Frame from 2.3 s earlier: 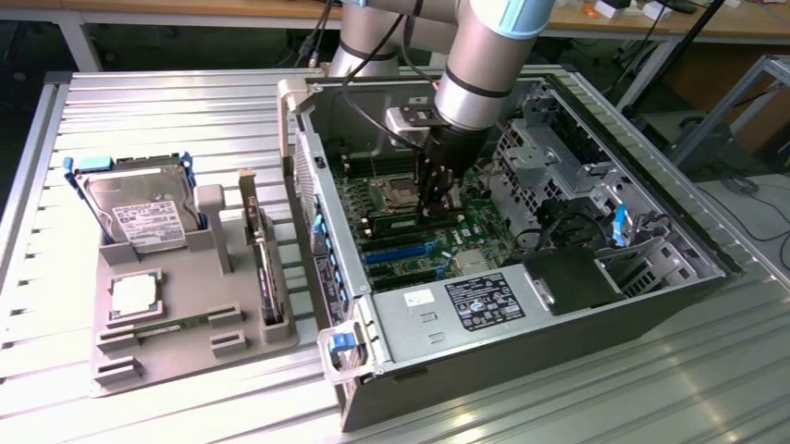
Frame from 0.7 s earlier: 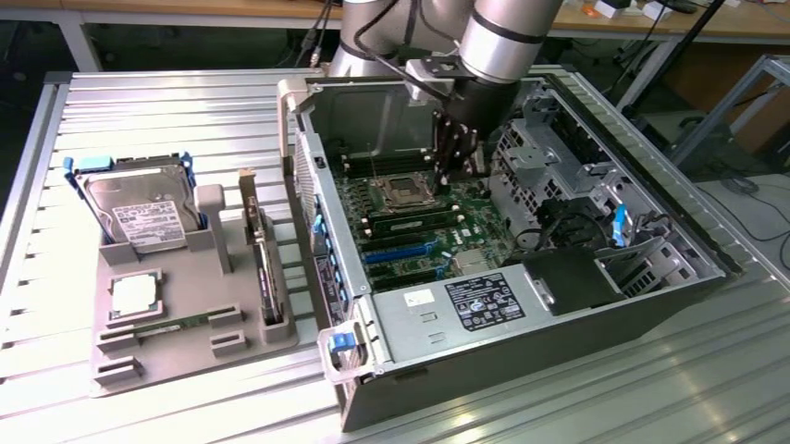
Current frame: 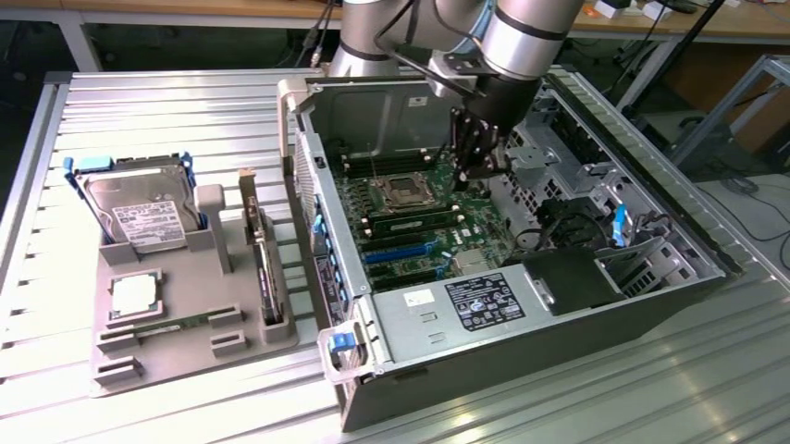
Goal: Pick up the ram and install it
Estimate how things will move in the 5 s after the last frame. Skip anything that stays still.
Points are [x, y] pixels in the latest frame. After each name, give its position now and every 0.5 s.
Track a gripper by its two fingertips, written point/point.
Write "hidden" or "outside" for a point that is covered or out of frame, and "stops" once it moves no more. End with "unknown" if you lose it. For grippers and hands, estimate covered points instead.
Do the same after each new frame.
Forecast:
gripper: [457, 187]/[457, 187] [458, 184]/[458, 184] [459, 179]/[460, 179] [459, 181]/[460, 181] [456, 190]/[456, 190] [452, 199]/[453, 199] [451, 201]/[452, 202] [458, 205]/[458, 206] [457, 207]/[457, 207] [455, 212]/[455, 212] [451, 207]/[451, 207]

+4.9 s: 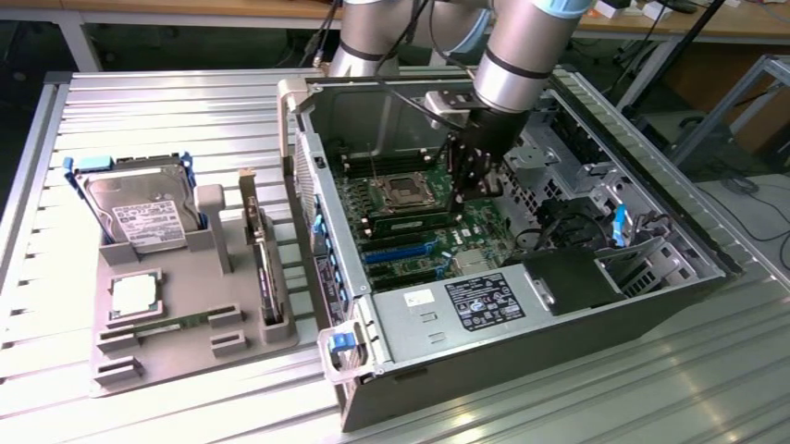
gripper: [453, 207]/[453, 207] [442, 209]/[443, 209] [426, 213]/[426, 213] [409, 211]/[410, 211] [394, 210]/[394, 210] [386, 211]/[386, 211] [383, 215]/[383, 215] [381, 221]/[381, 222] [383, 216]/[383, 217] [408, 206]/[408, 207] [425, 204]/[425, 204]

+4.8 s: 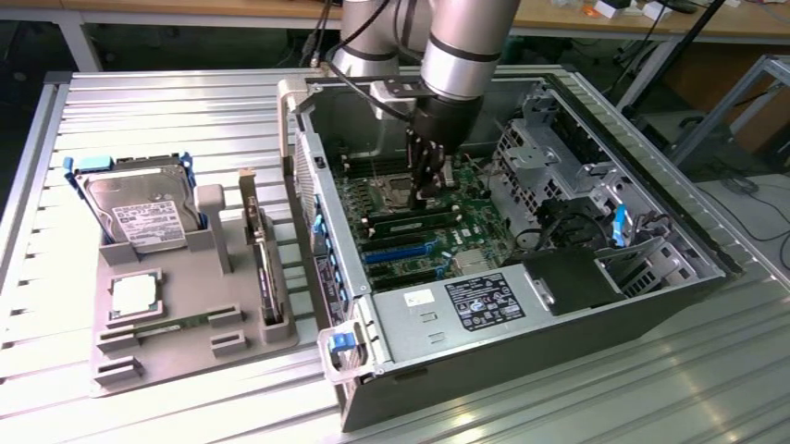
gripper: [418, 205]/[418, 205] [446, 201]/[446, 201] [458, 190]/[459, 190] [469, 166]/[469, 166] [466, 157]/[466, 157] stops

